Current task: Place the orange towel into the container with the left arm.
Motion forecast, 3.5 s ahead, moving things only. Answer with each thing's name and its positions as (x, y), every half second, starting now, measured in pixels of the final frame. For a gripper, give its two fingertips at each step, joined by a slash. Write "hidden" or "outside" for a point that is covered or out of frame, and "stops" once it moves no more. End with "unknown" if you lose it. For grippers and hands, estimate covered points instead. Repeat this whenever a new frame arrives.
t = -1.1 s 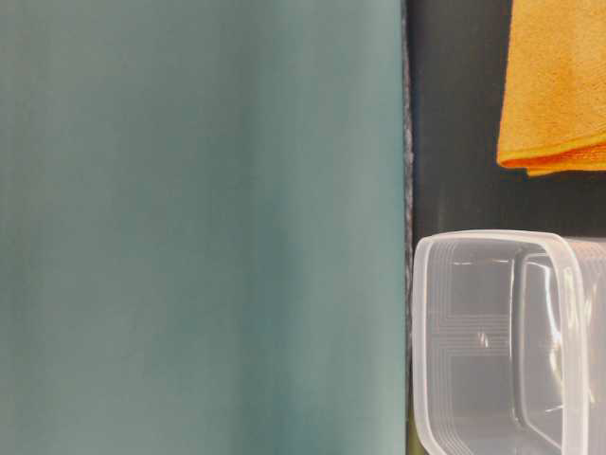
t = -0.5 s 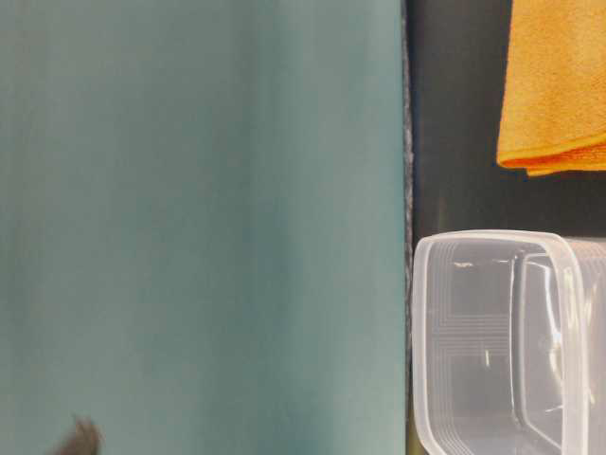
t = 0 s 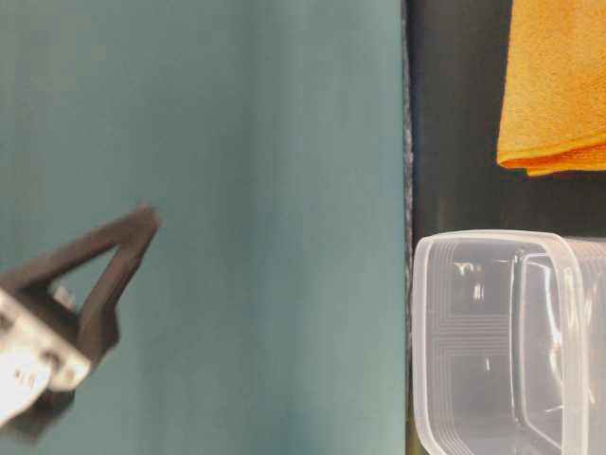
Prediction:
orange towel: (556, 85) (556, 85) (556, 85) (557, 85) (533, 119) (468, 204) (403, 289) (364, 341)
robot gripper: (155, 212)/(146, 207) (342, 137)/(336, 133) (528, 62)/(527, 59) (604, 31)/(604, 32) (569, 78)/(569, 82) (476, 195)/(474, 199) (383, 311)/(380, 317) (326, 383)/(322, 389)

